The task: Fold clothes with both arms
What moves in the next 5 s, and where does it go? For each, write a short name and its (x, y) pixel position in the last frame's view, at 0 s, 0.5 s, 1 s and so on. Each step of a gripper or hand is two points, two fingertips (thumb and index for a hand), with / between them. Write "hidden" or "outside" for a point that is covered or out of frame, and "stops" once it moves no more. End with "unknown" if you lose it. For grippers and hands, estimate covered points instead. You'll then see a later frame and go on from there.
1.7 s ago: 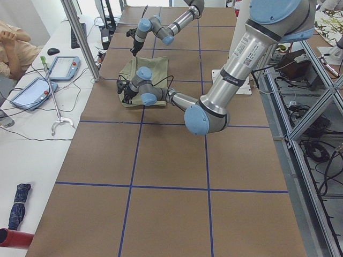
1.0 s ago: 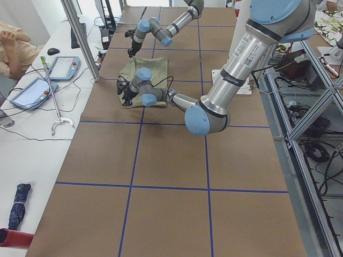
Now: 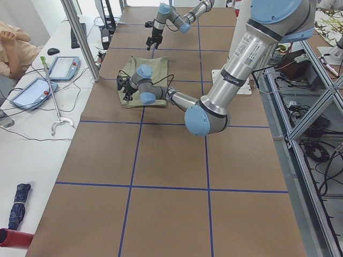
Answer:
olive green shirt: (144, 82) (144, 82) (144, 82) (144, 82) (144, 82) (146, 81) (150, 79) (154, 77) (161, 74) (173, 71) (185, 69)
robot's left gripper: (125, 99)/(124, 93) (125, 101)/(125, 94) (125, 101)/(125, 95) (125, 101)/(125, 95) (125, 101)/(125, 95) (125, 101)/(125, 95) (125, 101)/(125, 95) (125, 97)/(125, 91) (133, 87)/(133, 80) (145, 79)/(145, 69) (159, 78)/(157, 65)
robot's right gripper: (149, 51)/(156, 49) (158, 56)/(165, 54) (162, 60)/(169, 58) (162, 60)/(168, 58) (162, 60)/(168, 58) (162, 59)/(167, 58) (165, 58)/(166, 58) (173, 51)/(173, 51) (188, 48)/(189, 48) (211, 47)/(211, 47) (223, 49)/(224, 47)

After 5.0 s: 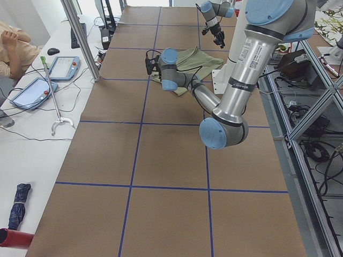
olive green shirt: (186, 69) (186, 69) (186, 69) (186, 69) (186, 69) (184, 70) (176, 74) (168, 78) (162, 81) stops
hand on the left: (13, 37)/(18, 35) (11, 36)/(12, 34) (10, 36)/(7, 33) (9, 36)/(4, 33) (7, 37)/(3, 34) (6, 38)/(2, 35) (6, 38)/(2, 36) (6, 39)/(1, 37) stops
hand on the right: outside outside outside (8, 28)/(4, 26) (7, 32)/(3, 32) (5, 34)/(2, 36) outside outside outside (3, 35)/(3, 41) (3, 35)/(4, 41)
robot's left gripper: (160, 78)/(157, 65) (169, 81)/(165, 69) (180, 89)/(175, 79) (183, 94)/(178, 85) (181, 97)/(177, 90) (179, 96)/(178, 94) (168, 96)/(168, 95) (132, 92)/(132, 92) (121, 86)/(121, 86) (127, 87)/(126, 79) (139, 89)/(138, 81)
robot's right gripper: (223, 49)/(224, 47) (209, 47)/(214, 43) (185, 39)/(193, 38) (177, 39)/(185, 38) (176, 39)/(184, 38) (176, 40)/(184, 39) (176, 40)/(184, 39) (175, 40)/(183, 39) (175, 40)/(183, 39) (173, 41)/(181, 41) (178, 50)/(182, 48)

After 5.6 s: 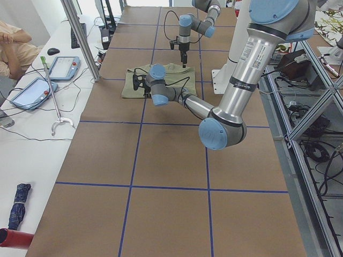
robot's right gripper: (184, 68)/(183, 63) (186, 72)/(183, 65) (189, 73)/(185, 66) (189, 73)/(185, 65) (186, 68)/(182, 60) (189, 63)/(185, 55) (186, 66)/(186, 59) (178, 71)/(178, 63) (172, 74)/(171, 66) (167, 69)/(167, 61) (167, 62)/(166, 54)

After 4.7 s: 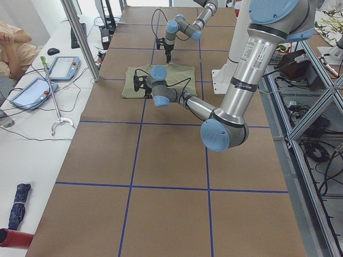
hand on the right: (3, 35)/(4, 41) (3, 35)/(4, 41) (3, 35)/(4, 41) (3, 35)/(4, 41) (3, 35)/(4, 41) (3, 35)/(4, 41) (3, 35)/(4, 41) (3, 35)/(4, 41) (3, 35)/(4, 41) (2, 33)/(3, 37) (2, 31)/(2, 31)
robot's left gripper: (145, 97)/(145, 88) (145, 95)/(145, 87) (146, 93)/(145, 84) (146, 92)/(146, 83) (146, 90)/(146, 81) (147, 90)/(146, 81) (146, 90)/(146, 81) (146, 90)/(146, 81) (146, 90)/(146, 81) (147, 89)/(146, 80) (154, 85)/(153, 75)
robot's right gripper: (168, 64)/(167, 56) (165, 62)/(165, 55) (168, 65)/(172, 59) (178, 67)/(185, 63) (184, 68)/(191, 65) (187, 69)/(193, 66) (189, 70)/(195, 67) (190, 71)/(193, 69) (191, 69)/(191, 69) (190, 67)/(190, 67) (192, 65)/(192, 64)

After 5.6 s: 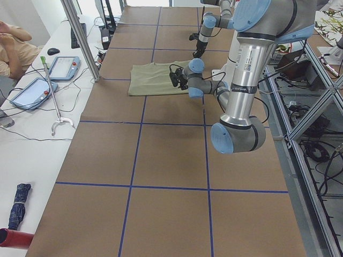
hand on the left: (4, 37)/(1, 35) (4, 37)/(1, 35) (4, 37)/(1, 35) (4, 37)/(1, 35) (5, 37)/(1, 35) (12, 39)/(9, 38) (25, 43)/(25, 43) (38, 46)/(40, 48) (41, 46)/(44, 49) (31, 42)/(35, 43) (21, 38)/(25, 37)
hand on the right: (2, 29)/(0, 24) (1, 28)/(0, 23) (1, 27)/(0, 22) (4, 30)/(3, 25) (19, 36)/(16, 33) (29, 40)/(27, 38) (34, 41)/(35, 41) (40, 42)/(43, 43) (39, 41)/(43, 42) (31, 37)/(33, 36) (23, 33)/(23, 30)
robot's left gripper: (179, 87)/(176, 79) (194, 91)/(190, 84) (200, 93)/(196, 86) (204, 94)/(201, 89) (204, 91)/(203, 90) (200, 87)/(200, 87) (202, 88)/(201, 86) (202, 92)/(200, 88) (202, 92)/(200, 90) (202, 86)/(202, 86) (204, 83)/(204, 82)

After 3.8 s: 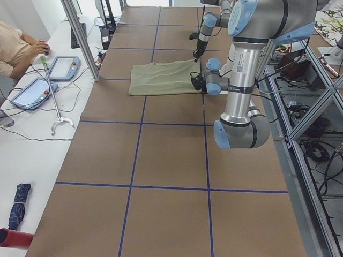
hand on the left: (45, 48)/(49, 51) (35, 44)/(39, 45) (26, 40)/(29, 40) (16, 36)/(19, 34) (14, 36)/(17, 33) (12, 38)/(15, 33) (10, 39)/(13, 32) stops
hand on the right: (43, 43)/(47, 45) (35, 39)/(37, 39) (26, 35)/(28, 33) (18, 31)/(18, 27) (17, 31)/(15, 27) (15, 31)/(12, 28) (14, 32)/(9, 28) stops
robot's left gripper: (202, 93)/(200, 89) (201, 90)/(201, 89) (203, 83)/(203, 83) (205, 79)/(205, 78) (196, 68)/(196, 68) (168, 71)/(168, 70) (158, 77)/(158, 76) (155, 79)/(155, 79) (152, 80)/(152, 80) (148, 82)/(148, 82) (143, 85)/(143, 84)
robot's right gripper: (196, 62)/(196, 62) (196, 62)/(196, 62) (197, 60)/(198, 60) (204, 55)/(204, 55) (198, 48)/(198, 48) (178, 49)/(178, 49) (166, 52)/(166, 52) (159, 56)/(159, 56) (156, 57)/(156, 57) (153, 58)/(154, 58) (150, 59)/(151, 58)

